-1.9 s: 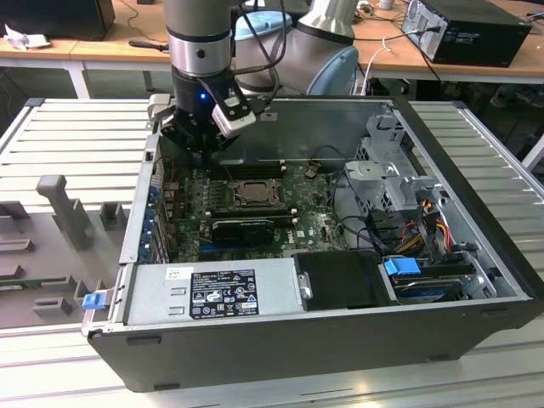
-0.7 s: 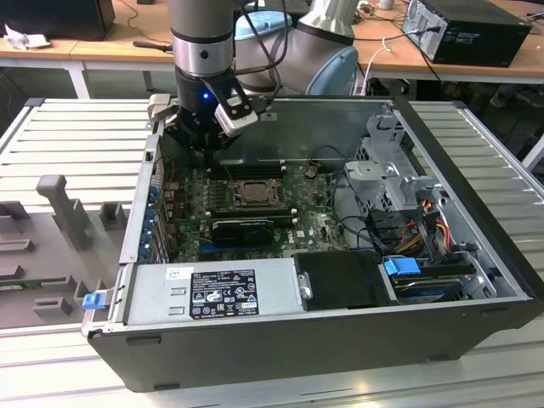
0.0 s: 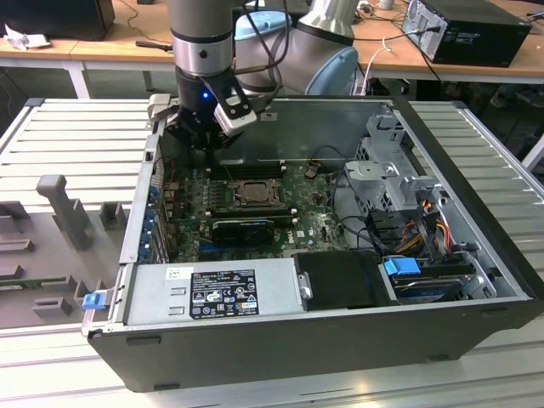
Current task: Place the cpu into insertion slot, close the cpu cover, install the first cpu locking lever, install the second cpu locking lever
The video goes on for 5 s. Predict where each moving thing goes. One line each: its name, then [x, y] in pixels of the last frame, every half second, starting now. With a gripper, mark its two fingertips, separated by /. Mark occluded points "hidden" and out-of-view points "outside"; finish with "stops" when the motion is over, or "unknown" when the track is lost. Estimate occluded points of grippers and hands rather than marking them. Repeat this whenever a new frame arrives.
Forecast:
first metal CPU locking lever: [228, 173] [228, 173] [228, 172] [230, 171] [232, 171] [241, 172] [252, 173] stops
gripper: [211, 166]/[211, 166] [212, 163]/[211, 163] [215, 161]/[215, 162] [218, 161]/[218, 161] [225, 161]/[225, 161] [236, 161]/[236, 161] [246, 161]/[246, 162] [247, 160]/[247, 160] [249, 158]/[249, 158] [252, 163]/[252, 163] [252, 163]/[251, 163]

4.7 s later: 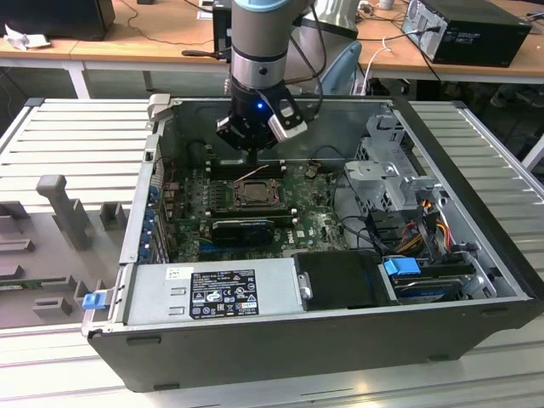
gripper: [252, 164]/[252, 164] [252, 164]/[251, 164] [252, 166]/[251, 166] [253, 167]/[253, 167] [254, 168]/[254, 168] [255, 169]/[255, 169] [257, 170]/[257, 170] [259, 171]/[259, 171] [259, 173]/[259, 173] stops

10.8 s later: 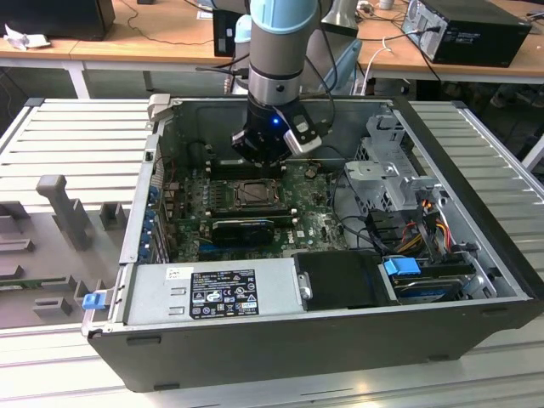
gripper: [264, 175]/[264, 175] [265, 176]/[264, 176] [265, 177]/[265, 177] [265, 178]/[265, 179] [265, 178]/[265, 178] [266, 174]/[265, 174] [266, 169]/[266, 169] [267, 164]/[266, 164] [267, 166]/[267, 166] [268, 169]/[267, 169] [268, 173]/[268, 173]

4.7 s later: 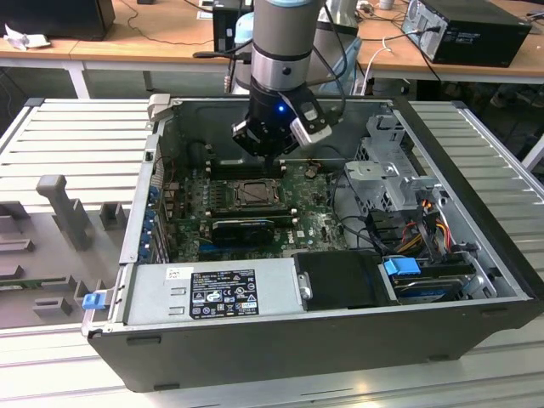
gripper: [268, 170]/[267, 170] [268, 175]/[267, 175] [268, 179]/[267, 179] [268, 182]/[268, 182] [268, 186]/[267, 186] [268, 187]/[268, 187] [269, 191]/[268, 191] [269, 195]/[269, 195] [269, 194]/[268, 194] stops

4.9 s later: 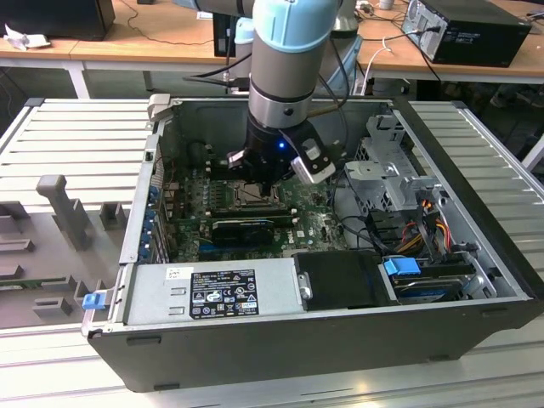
gripper: [265, 194]/[265, 194] [264, 195]/[264, 195] [261, 195]/[261, 196] [260, 198]/[259, 198] [255, 199]/[255, 200] [252, 203]/[252, 203] [249, 200]/[249, 200] [248, 202]/[248, 202] stops

